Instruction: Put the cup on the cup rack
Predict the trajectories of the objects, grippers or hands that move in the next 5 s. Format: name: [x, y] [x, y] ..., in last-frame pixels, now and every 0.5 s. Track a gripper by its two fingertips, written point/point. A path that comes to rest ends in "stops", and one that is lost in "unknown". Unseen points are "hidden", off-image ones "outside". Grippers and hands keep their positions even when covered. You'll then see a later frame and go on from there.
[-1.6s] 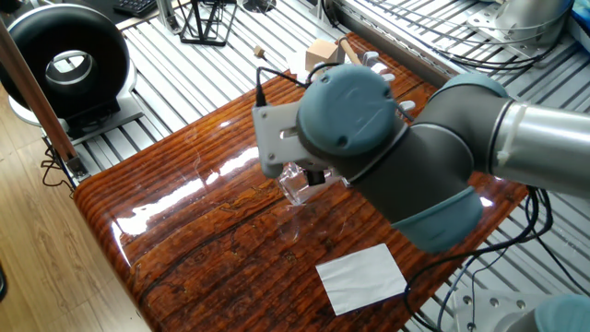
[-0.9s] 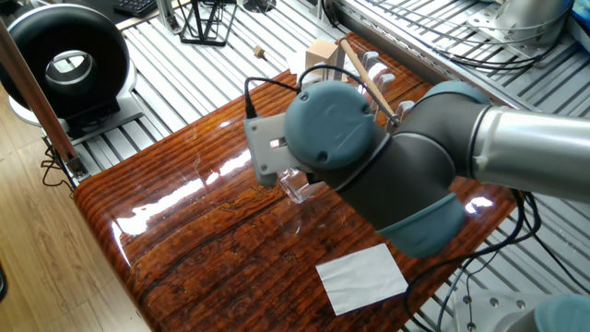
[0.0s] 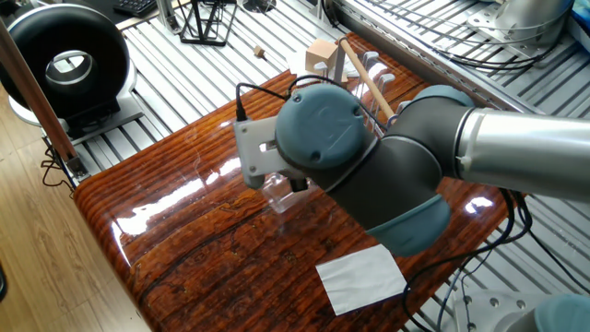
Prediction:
clear glass mug: [295, 183] [279, 194] [263, 205] [251, 209] [244, 205] [241, 202] [241, 200] [244, 198] [221, 172] [215, 166] [215, 166]
gripper: [288, 158]/[288, 158] [268, 169]/[268, 168] [257, 182]/[256, 174] [243, 190]/[242, 176] [232, 192]/[231, 175] [228, 189]/[227, 171] [226, 188]/[225, 168] [228, 186]/[226, 165] [230, 185]/[228, 164] [256, 186]/[255, 177] [273, 186]/[273, 175]

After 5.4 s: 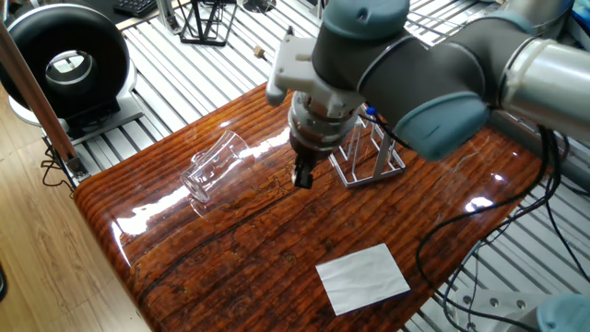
gripper: [297, 177]/[298, 171] [302, 180]/[304, 175] [311, 181]/[314, 174] [321, 175]/[322, 170] [342, 177]/[343, 172] [345, 178]/[346, 173] [342, 178]/[343, 175] [339, 180]/[339, 180] [325, 168]/[326, 167] [289, 162]/[290, 160] [280, 161]/[280, 160]

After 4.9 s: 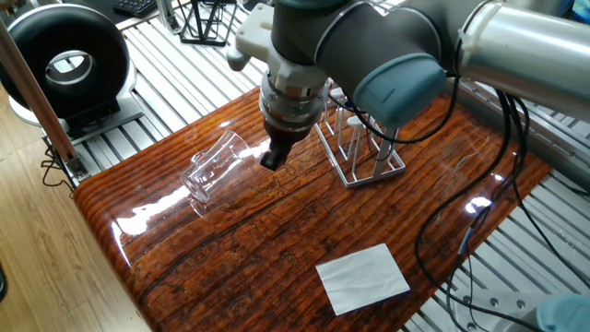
gripper: [280, 161]/[280, 161] [285, 159]/[286, 159] [276, 161]/[276, 160] [267, 153]/[268, 152] [265, 152]/[266, 152] [263, 143]/[263, 142] [245, 132]/[245, 132] [234, 126]/[234, 126] [236, 120]/[237, 120] [229, 121]/[230, 120] [216, 123]/[216, 122]

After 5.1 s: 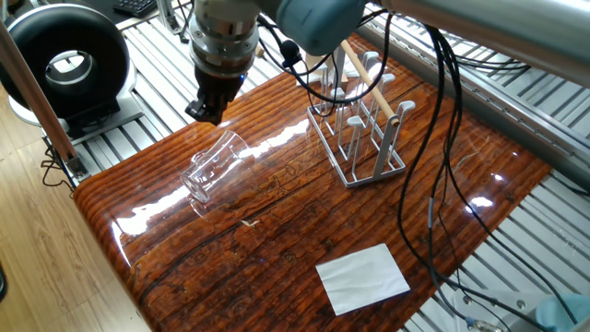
clear glass mug: [215, 166] [215, 166] [215, 166] [215, 166] [215, 166] [215, 166] [215, 166] [216, 166] [219, 169] [223, 171] [225, 173]
gripper: [213, 122]/[214, 121] [210, 120]/[210, 119] [202, 120]/[202, 120] [199, 124]/[199, 124] [198, 132]/[199, 131] [196, 136]/[196, 136] [197, 137]/[197, 137] [203, 142]/[203, 142] [208, 148]/[208, 147] [213, 151]/[213, 151] [217, 152]/[217, 152]

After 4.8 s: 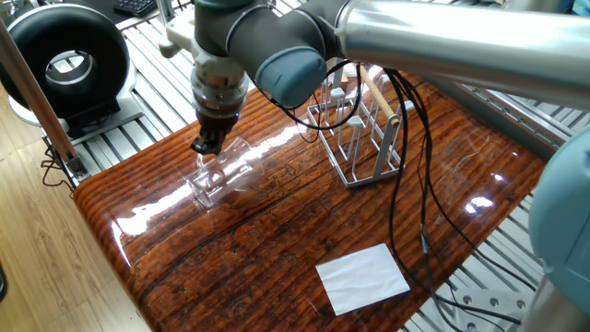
gripper: [215, 152]/[215, 151] [218, 152]/[218, 152] [222, 153]/[222, 152] [225, 153]/[226, 152] [227, 153]/[228, 152] [222, 142]/[223, 142] [208, 126]/[208, 126] [205, 134]/[206, 134] [204, 144]/[204, 144] [207, 148]/[209, 144] [197, 153]/[200, 149]

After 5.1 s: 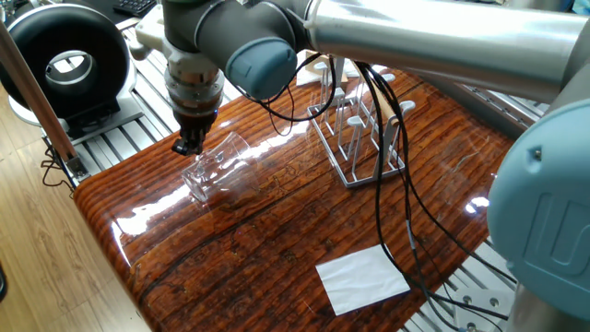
clear glass mug: [217, 168] [217, 168] [217, 168] [218, 169] [219, 170] [225, 178] [231, 188] stops
gripper: [195, 154]/[198, 150] [192, 154]/[192, 153] [197, 156]/[197, 156] [200, 162]/[200, 161] [203, 165]/[203, 165] [211, 169]/[211, 169] [218, 173]/[218, 172] [224, 159]/[226, 156] [223, 150]/[225, 145] [215, 159]/[218, 153] [211, 164]/[216, 153]

